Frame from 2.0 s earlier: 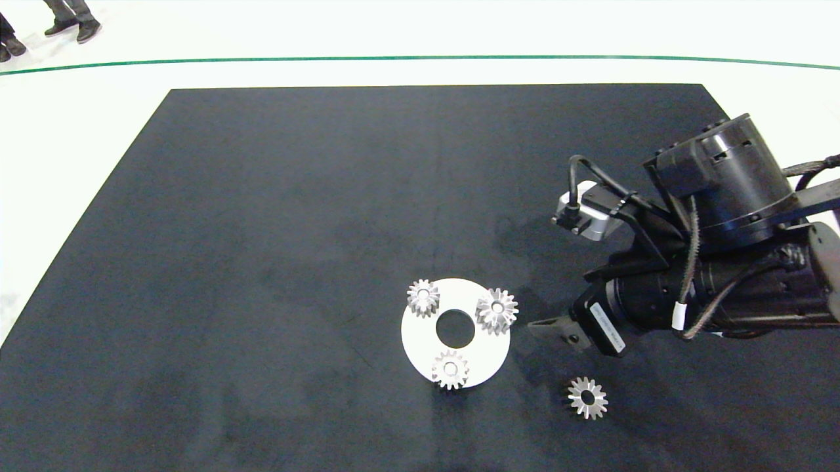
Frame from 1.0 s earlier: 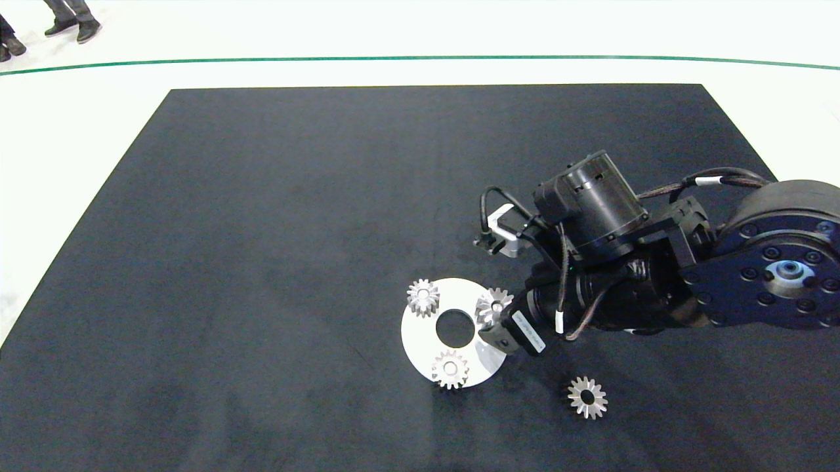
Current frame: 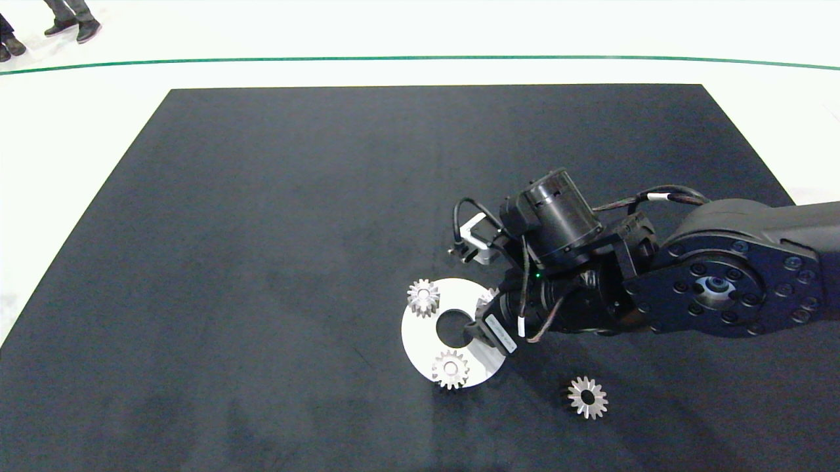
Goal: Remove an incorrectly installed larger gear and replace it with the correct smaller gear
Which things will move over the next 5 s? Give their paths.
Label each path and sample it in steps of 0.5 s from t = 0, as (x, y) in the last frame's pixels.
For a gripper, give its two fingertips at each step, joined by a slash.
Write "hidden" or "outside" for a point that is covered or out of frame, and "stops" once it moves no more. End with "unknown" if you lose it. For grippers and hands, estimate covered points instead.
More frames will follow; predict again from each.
larger silver gear: (496, 311) (496, 311) (498, 313) (502, 315) (510, 299) (582, 325) (593, 325) stops
robot's right gripper: (470, 321)/(504, 287) (476, 319)/(503, 293) (484, 323)/(502, 303) (491, 318)/(502, 306) (500, 300)/(504, 295) (580, 328)/(582, 326) (556, 342)/(615, 304) (565, 339)/(627, 300) (601, 413)/(664, 356) (559, 427)/(621, 374) (552, 420)/(607, 376)

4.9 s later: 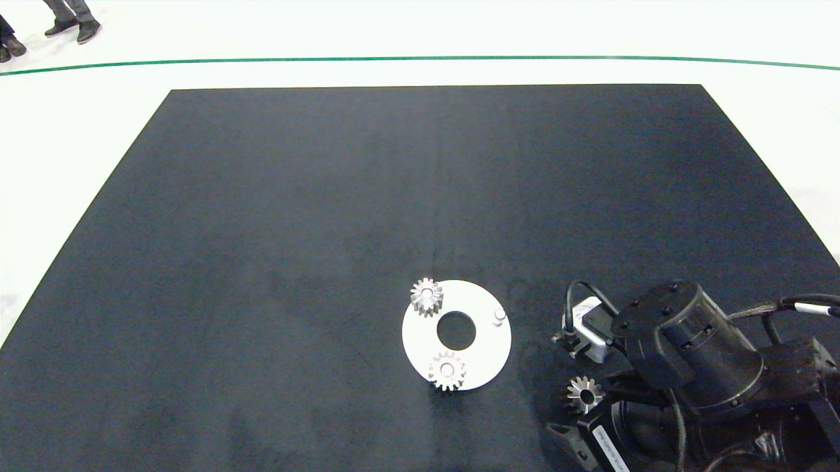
smaller silver gear: (587, 397) (587, 397) (587, 397) (587, 397) (580, 390) (562, 325) (527, 300) hidden hidden hidden hidden
robot's right gripper: (551, 421)/(607, 376) (554, 409)/(600, 374) (560, 404)/(597, 377) (565, 401)/(592, 381) (565, 392)/(582, 380) (549, 319)/(565, 310) (521, 293)/(536, 284) (499, 306)/(514, 297) (492, 304)/(506, 295) stops

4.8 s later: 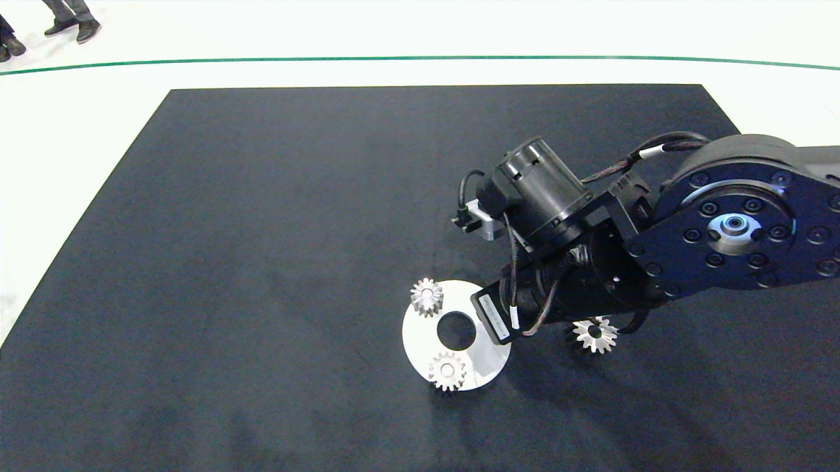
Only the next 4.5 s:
robot's right gripper: (488, 305)/(502, 296) (487, 307)/(502, 299) (488, 310)/(503, 302) (489, 315)/(504, 306) (495, 311)/(510, 302) (490, 310)/(504, 302) (494, 316)/(508, 307) (495, 317)/(510, 308) (465, 331)/(529, 294) (471, 328)/(537, 290)

